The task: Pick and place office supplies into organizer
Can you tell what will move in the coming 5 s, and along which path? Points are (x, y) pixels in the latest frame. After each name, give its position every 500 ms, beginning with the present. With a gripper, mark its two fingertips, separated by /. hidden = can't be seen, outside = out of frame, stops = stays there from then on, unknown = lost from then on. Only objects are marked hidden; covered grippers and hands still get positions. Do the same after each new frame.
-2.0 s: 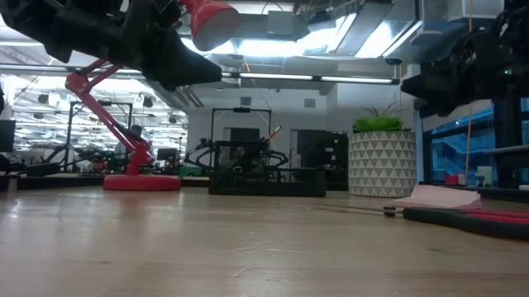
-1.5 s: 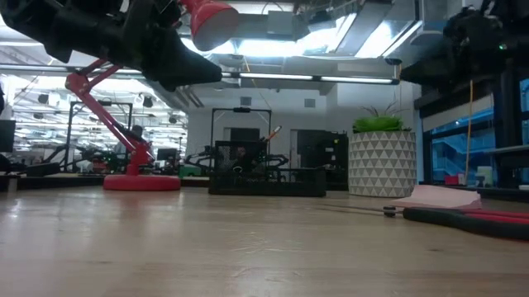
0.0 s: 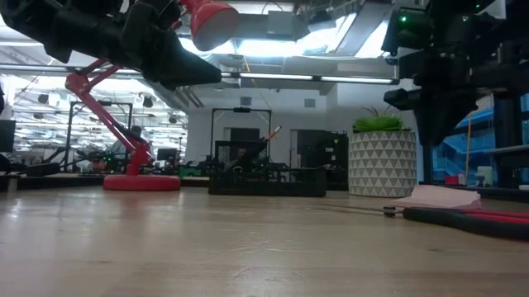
robot's left gripper: (221, 78)/(220, 75) (221, 79)/(220, 76) (218, 87)/(217, 84) stops
robot's right gripper: (430, 155)/(420, 154) (434, 156)/(417, 155) (424, 157)/(410, 154) (429, 181)/(413, 175) (428, 190)/(412, 183) (427, 198)/(412, 191) stops

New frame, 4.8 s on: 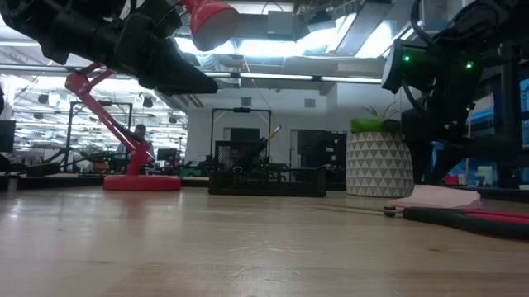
black binder clip: hidden hidden hidden hidden hidden hidden hidden hidden hidden (415, 188) (396, 158)
robot's right gripper: (427, 199)/(415, 194) (425, 199)/(413, 193) (425, 204)/(413, 198) (424, 203)/(413, 197) (430, 204)/(417, 198) (426, 201)/(414, 195) (432, 205)/(420, 199) (431, 204)/(419, 199) (428, 203)/(422, 200) (425, 201)/(424, 201) (393, 164)/(393, 164)

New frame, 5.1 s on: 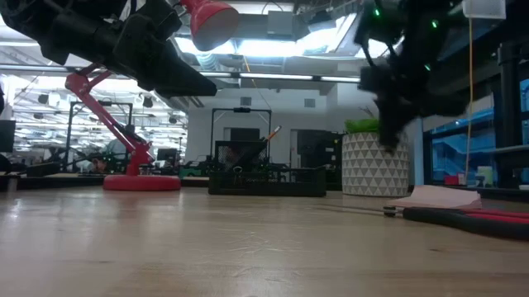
black binder clip: (390, 148) (306, 87) (263, 124) (252, 162) (251, 171) (256, 179) stops
robot's right gripper: (381, 152)/(381, 152) (299, 82)/(299, 82) (251, 117)/(251, 117) (243, 160)/(243, 160) (245, 168)/(245, 168) (247, 173)/(247, 171) (259, 154)/(260, 146) (360, 124)/(353, 127) (479, 134)/(486, 137) outside outside

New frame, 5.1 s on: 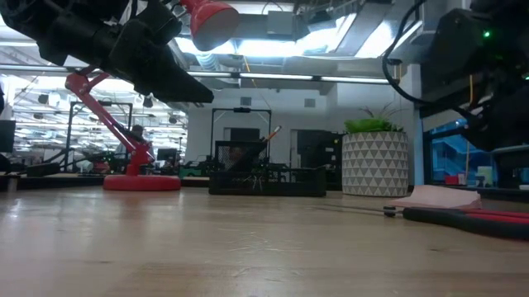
black binder clip: hidden hidden hidden hidden hidden (288, 77) (258, 132) (245, 158) (241, 166) stops
robot's right gripper: outside outside outside outside (372, 85)/(372, 85) (291, 75)/(291, 76) (261, 136)/(261, 136) (257, 168)/(257, 168) (255, 171)/(255, 171) (251, 165)/(251, 165) (251, 165)/(251, 165)

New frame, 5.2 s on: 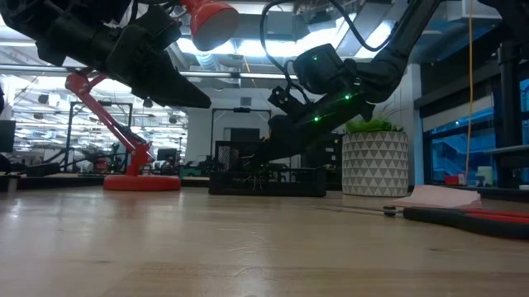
black binder clip: (238, 168) (238, 170) (235, 173) (231, 178) stops
robot's left gripper: (210, 105)/(209, 102) (210, 105)/(209, 102) (210, 105)/(209, 102) (210, 105)/(209, 102) (209, 107)/(208, 105) (208, 108)/(207, 105) (211, 102)/(210, 98) (280, 83)/(277, 80) (328, 146)/(326, 148) (331, 170)/(330, 171) (329, 172)/(329, 173)
robot's right gripper: (251, 165)/(251, 165) (251, 165)/(251, 165) (252, 167)/(252, 166) (251, 168)/(254, 167) (275, 158)/(276, 158) (359, 137)/(355, 141) (421, 150)/(415, 155) (465, 151)/(456, 157) (480, 153)/(473, 159) (470, 153)/(467, 157) (447, 146)/(446, 151)

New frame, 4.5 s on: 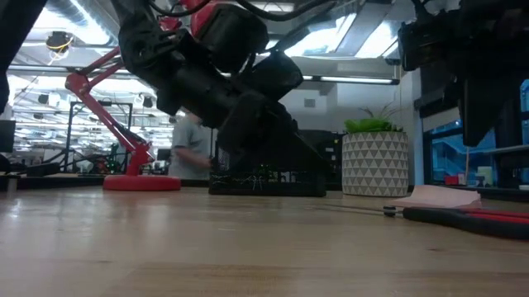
robot's left gripper: (331, 170)/(330, 171) (329, 172)/(329, 173) (330, 172)/(330, 173) (345, 203)/(345, 204) (340, 210)/(340, 210) (339, 212)/(339, 212) (338, 213)/(338, 213) (338, 214)/(338, 214) (338, 214)/(338, 214) (337, 214)/(337, 214) (339, 208)/(339, 208)
robot's right gripper: (470, 153)/(467, 157) (447, 146)/(446, 151) (445, 145)/(446, 151) (444, 145)/(445, 151) (452, 136)/(455, 145) (498, 132)/(506, 147) (527, 171)/outside (510, 200)/outside (511, 199)/(526, 245) (515, 207)/(523, 234) (513, 223)/(519, 240)

